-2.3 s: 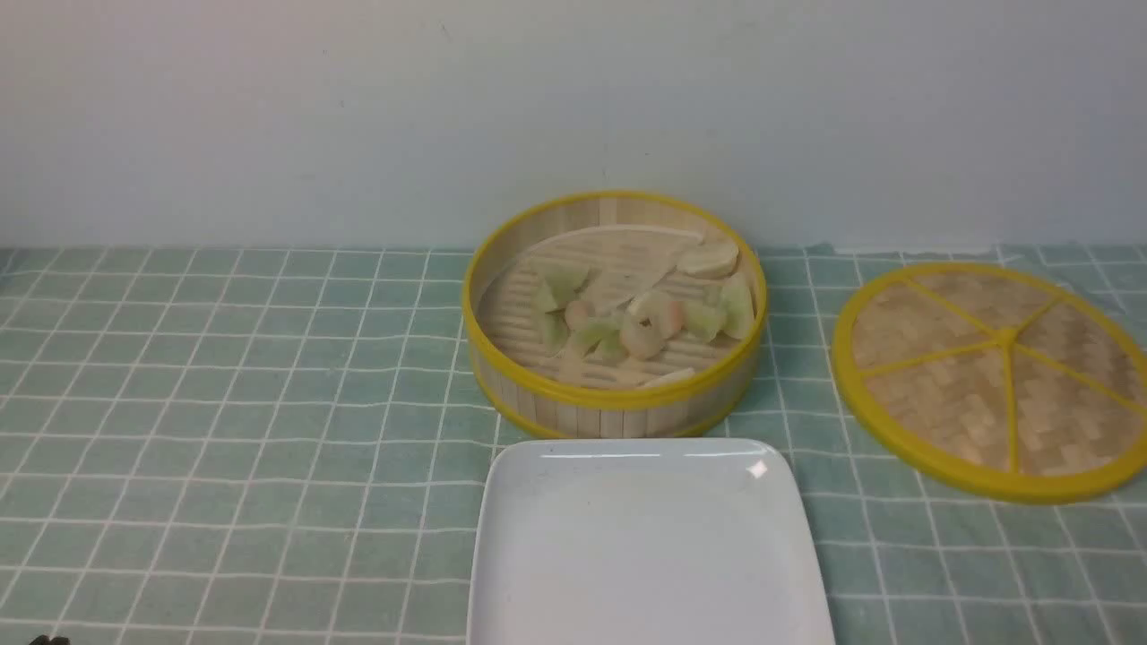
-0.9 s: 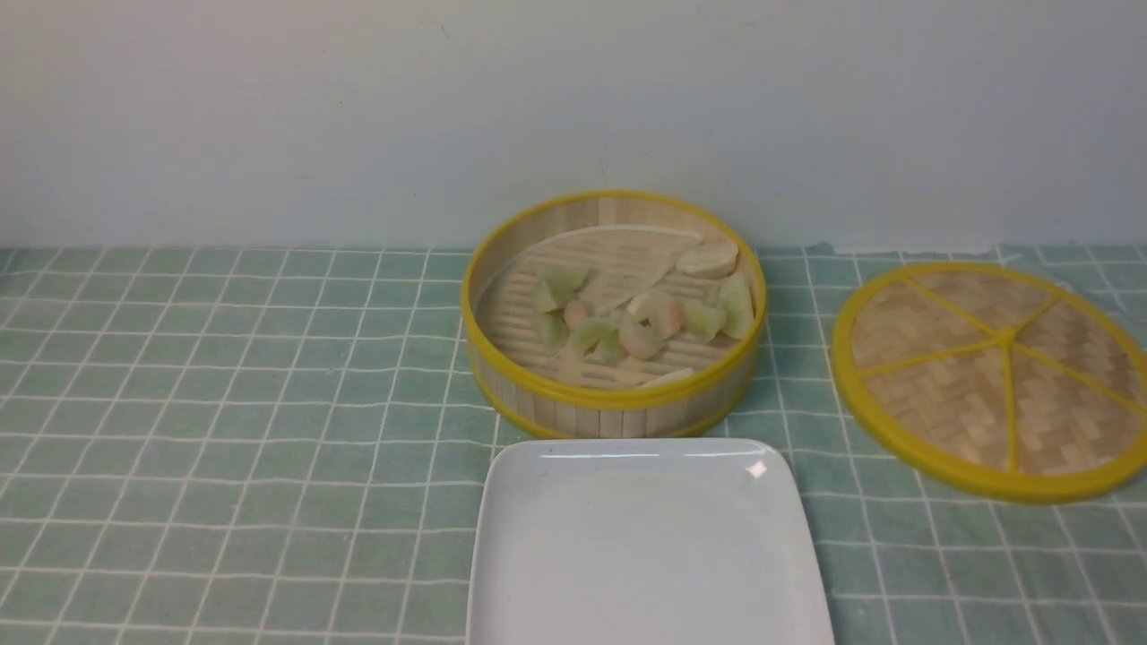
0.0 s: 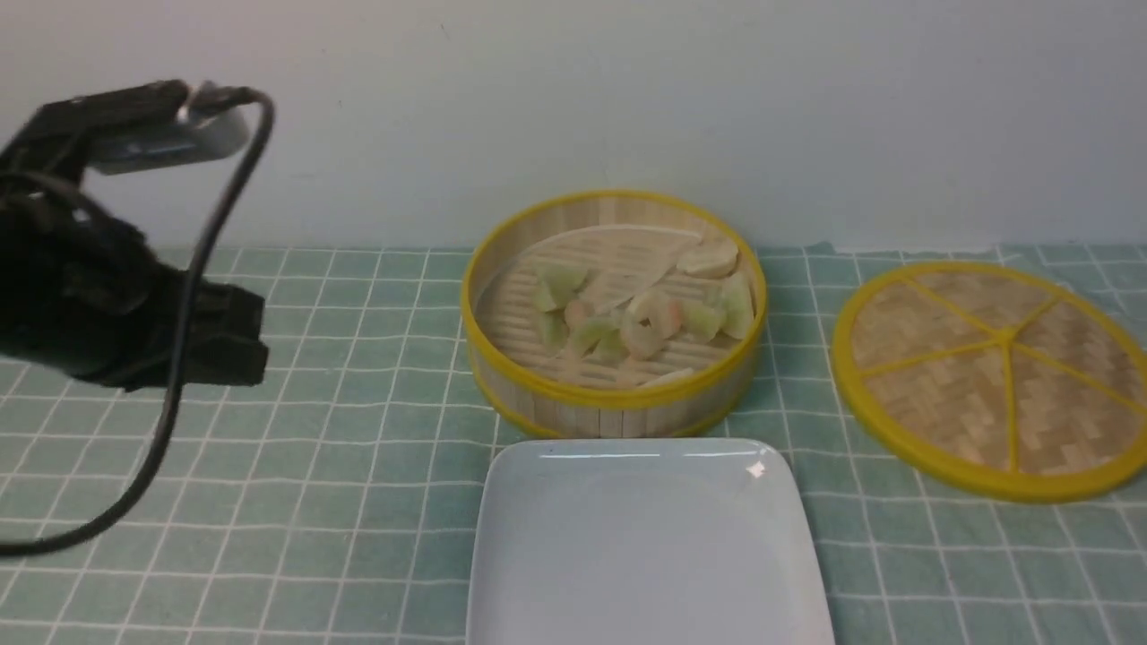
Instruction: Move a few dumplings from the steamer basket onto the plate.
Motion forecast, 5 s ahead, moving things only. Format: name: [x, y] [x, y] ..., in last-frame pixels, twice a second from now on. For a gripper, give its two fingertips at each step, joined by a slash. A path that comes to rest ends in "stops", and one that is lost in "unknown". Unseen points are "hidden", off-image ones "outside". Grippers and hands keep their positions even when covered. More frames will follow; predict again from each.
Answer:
pale green dumpling: [557, 290] [557, 290] [557, 290] [559, 282] [563, 269] [572, 328] [585, 497] [596, 567] stops
pink and white dumpling: [663, 317] [663, 317] [663, 317] [663, 317] [663, 317] [663, 317] [663, 317] [663, 317] [663, 317] [677, 329] [701, 349]
robot's left gripper: [253, 368]/[253, 368] [473, 262]/[475, 262] [536, 259]/[588, 271] [546, 294]/[568, 300] [535, 242]/[552, 248] [517, 252]/[536, 259] [570, 548]/[588, 560] [567, 446]/[598, 464] [369, 343]/[369, 343] [232, 486]/[232, 486] [177, 478]/[177, 478]
robot's right gripper: outside outside outside outside outside outside outside [1031, 375]/[1031, 375] [732, 252]/[745, 245] [634, 300]/[671, 276] [652, 279]/[666, 271]

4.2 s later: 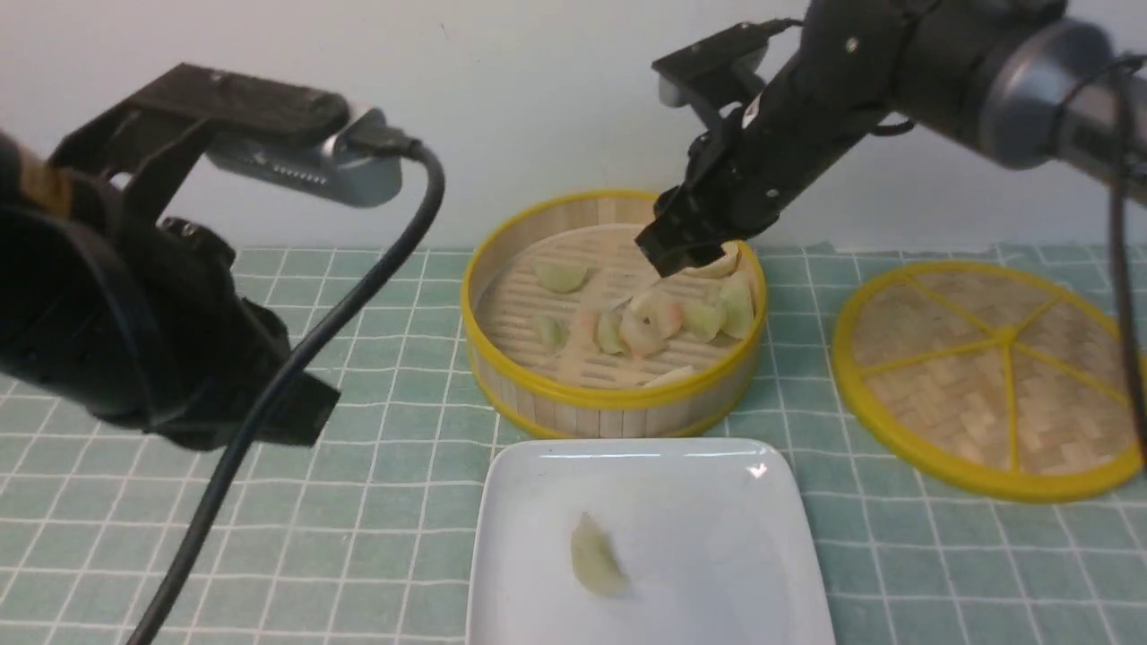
pink and white dumpling: [663, 317] [687, 337] [710, 357] [723, 410] [695, 557] [686, 547] [679, 539] stops
robot's left gripper: [312, 418]/[312, 418] [188, 481]/[188, 481] [177, 478]/[177, 478] [171, 470]/[171, 470] [181, 443]/[181, 443] [219, 336]/[219, 336] [232, 291]/[232, 291] [183, 382]/[183, 382] [116, 479]/[116, 479] [39, 512]/[39, 512] outside
robot's right gripper: [662, 261]/[691, 244] [635, 320]/[668, 299] [680, 243]/[695, 235] [713, 431]/[730, 422] [676, 511]/[718, 492] [922, 200]/[936, 195] outside outside stops

